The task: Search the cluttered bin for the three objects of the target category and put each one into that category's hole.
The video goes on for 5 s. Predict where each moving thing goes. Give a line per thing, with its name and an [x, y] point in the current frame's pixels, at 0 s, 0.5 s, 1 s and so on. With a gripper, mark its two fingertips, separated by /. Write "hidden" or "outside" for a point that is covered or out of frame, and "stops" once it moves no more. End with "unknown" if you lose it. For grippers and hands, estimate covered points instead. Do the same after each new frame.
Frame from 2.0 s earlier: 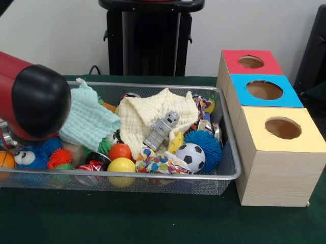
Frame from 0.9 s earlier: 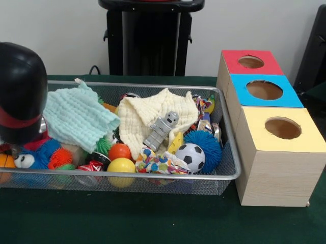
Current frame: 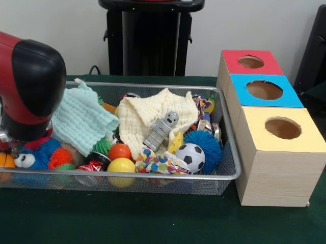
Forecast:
brown plush monkey: hidden hidden hidden hidden hidden hidden [21, 128] [17, 137] [16, 138] [15, 139] [14, 140]
gripper: [26, 149]/[7, 156] [24, 150]/[5, 157] [21, 151]/[5, 157] [9, 158]/[9, 158] [10, 158]/[10, 158] [19, 147]/[19, 147] [41, 126]/[41, 126] [55, 119]/[55, 119] [45, 123]/[45, 123] [28, 135]/[28, 135] [23, 137]/[23, 137]

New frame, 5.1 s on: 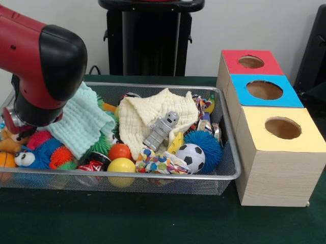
gripper: [22, 137]/[22, 137] [23, 136]/[23, 136] [22, 135]/[22, 135] [18, 130]/[18, 130] [18, 126]/[12, 128] [24, 124]/[6, 130] [24, 125]/[6, 130] [21, 122]/[3, 128] [17, 124]/outside [14, 135]/outside [15, 136]/outside

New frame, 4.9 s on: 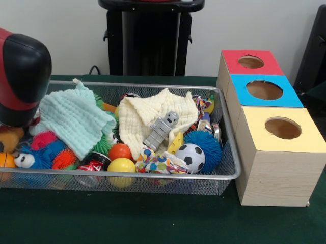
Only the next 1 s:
gripper: [15, 136]/outside [8, 139]/outside [6, 140]/outside

